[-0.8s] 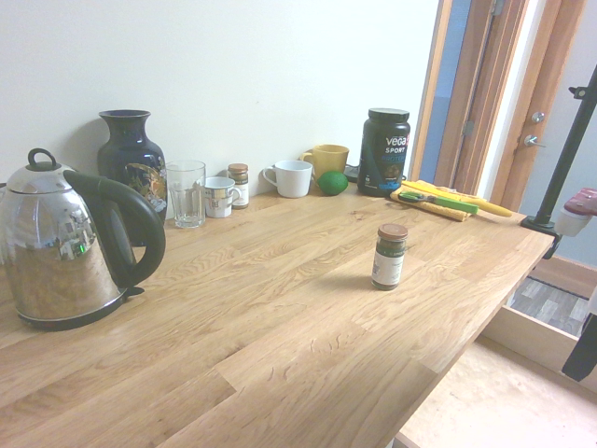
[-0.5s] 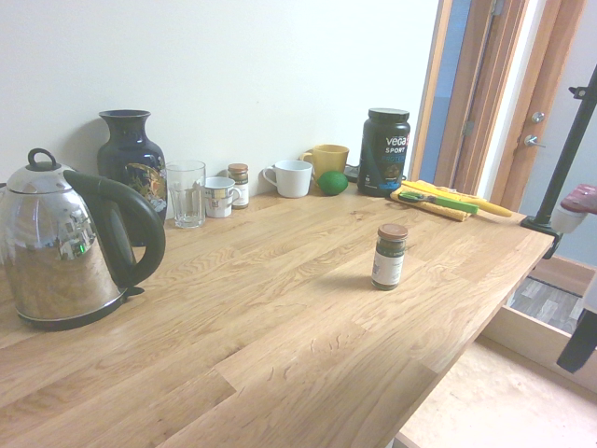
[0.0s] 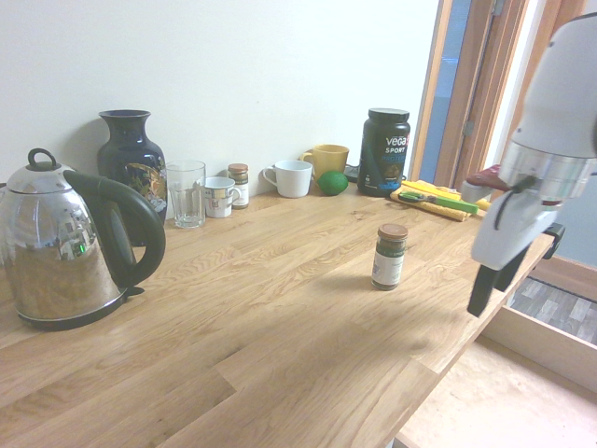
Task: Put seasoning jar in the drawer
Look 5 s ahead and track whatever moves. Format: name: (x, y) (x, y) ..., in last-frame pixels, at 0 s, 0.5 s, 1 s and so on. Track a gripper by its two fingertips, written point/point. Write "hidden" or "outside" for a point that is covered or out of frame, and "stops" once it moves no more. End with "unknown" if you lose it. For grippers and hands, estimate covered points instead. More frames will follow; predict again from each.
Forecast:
seasoning jar with copper lid: (389, 257) (389, 257) (389, 257) (389, 257) (388, 256) (386, 256) (392, 254) (413, 261) (478, 299) (513, 332) (539, 371)
robot gripper: (474, 314)/(499, 288) (431, 294)/(459, 272) (396, 283)/(427, 264) (381, 284)/(411, 269) (378, 285)/(405, 272) (376, 284)/(399, 273) (382, 283)/(405, 273) (403, 291)/(425, 279) (468, 331)/(488, 316) (503, 364)/(522, 348) (529, 403)/(548, 386)

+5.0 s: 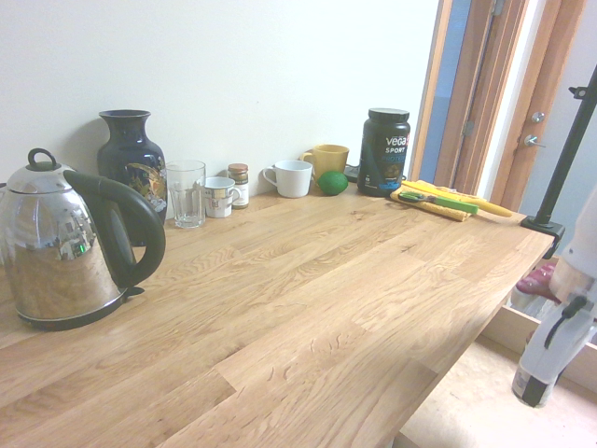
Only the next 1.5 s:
seasoning jar with copper lid: (539, 371) (540, 408) (535, 426) (533, 426)
robot gripper: (529, 403)/(548, 386) (531, 437)/(548, 420) (526, 446)/(546, 438) (522, 446)/(546, 436)

